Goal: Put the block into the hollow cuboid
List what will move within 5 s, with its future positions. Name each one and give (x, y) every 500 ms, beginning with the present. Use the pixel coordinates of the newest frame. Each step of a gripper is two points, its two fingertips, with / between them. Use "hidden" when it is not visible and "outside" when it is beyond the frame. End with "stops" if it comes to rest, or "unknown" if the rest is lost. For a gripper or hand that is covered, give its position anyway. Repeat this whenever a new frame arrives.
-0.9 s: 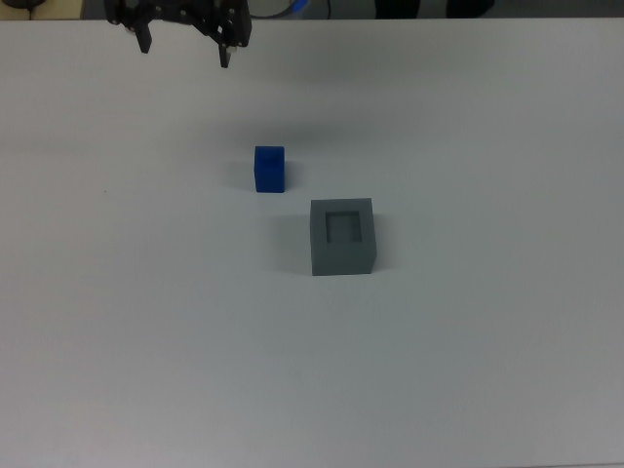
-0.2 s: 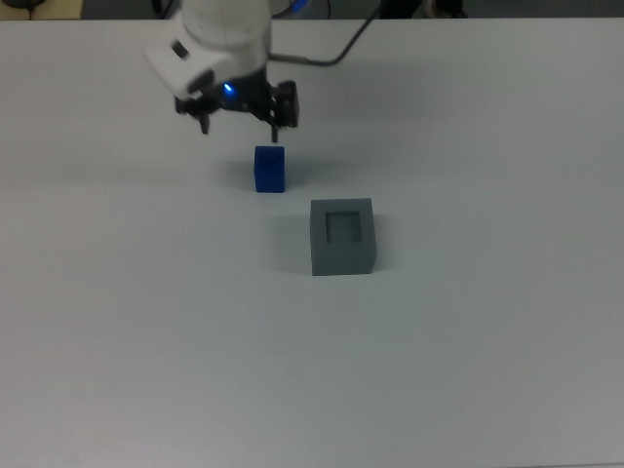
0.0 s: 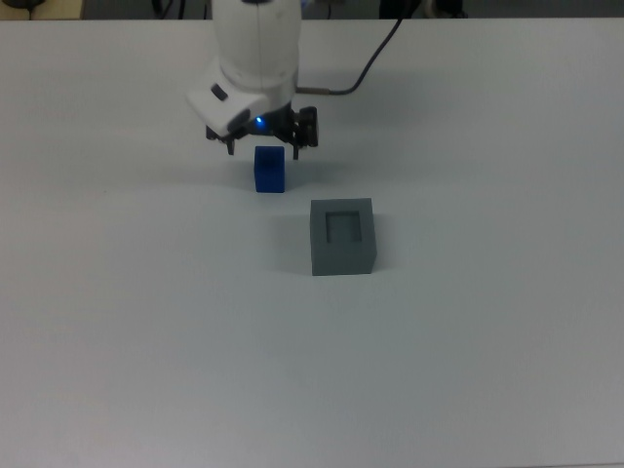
blue block: (269, 169) (269, 169) (269, 169) (268, 156) (265, 155) (316, 191) (336, 212) (344, 214) stops
gripper: (236, 151)/(295, 155) (247, 174)/(301, 177) (253, 169)/(300, 172) (256, 147)/(285, 149) (248, 145)/(281, 147) (302, 181)/(337, 180) (320, 199)/(353, 199) (331, 202)/(363, 204) (332, 201)/(367, 203) (319, 197)/(380, 201) (323, 200)/(366, 203)

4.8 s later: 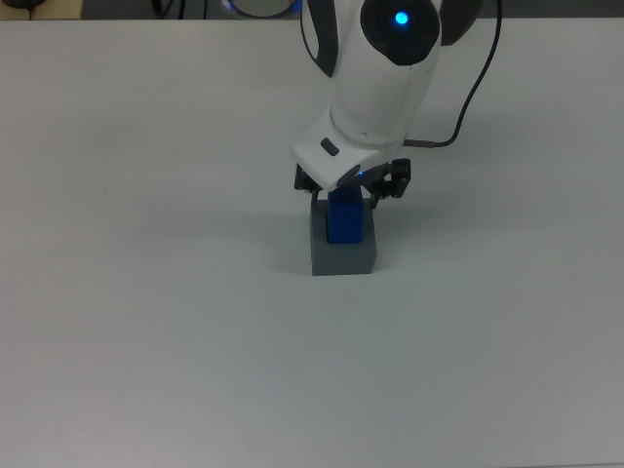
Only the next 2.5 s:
gripper: (318, 198)/(375, 202) (328, 200)/(361, 203) (334, 197)/(368, 200) (322, 192)/(383, 196) (269, 114)/(337, 123) (188, 34)/(262, 43)

